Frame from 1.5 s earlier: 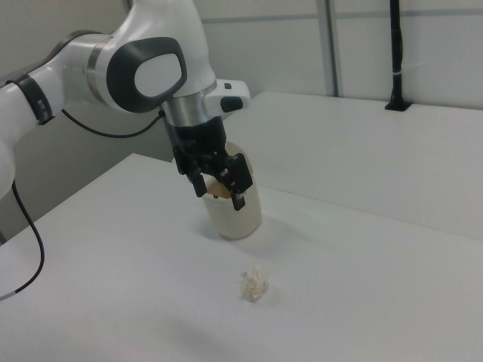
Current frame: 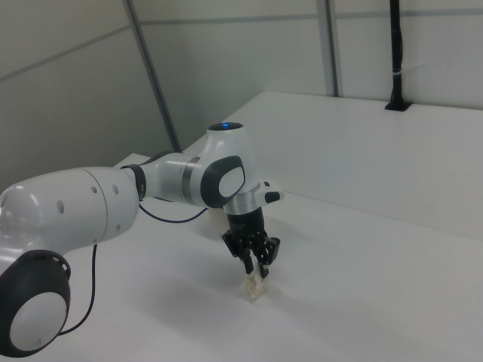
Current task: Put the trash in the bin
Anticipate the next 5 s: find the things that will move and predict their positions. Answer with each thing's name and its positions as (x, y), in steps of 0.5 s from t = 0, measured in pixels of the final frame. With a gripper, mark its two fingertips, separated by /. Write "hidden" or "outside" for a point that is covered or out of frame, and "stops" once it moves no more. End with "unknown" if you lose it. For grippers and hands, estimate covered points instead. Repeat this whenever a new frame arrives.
crumpled white tissue: (254, 283) (241, 248) (227, 213) (217, 186) (221, 188) hidden hidden hidden hidden hidden hidden
gripper: (266, 275)/(251, 272) (263, 273)/(262, 273) (261, 237)/(260, 237) (225, 166)/(224, 166) (218, 161)/(216, 161) (237, 167)/(218, 167) (252, 198)/(220, 195) (230, 197)/(196, 192) (234, 203)/(201, 195) (217, 199)/(184, 190) (216, 199)/(182, 190)

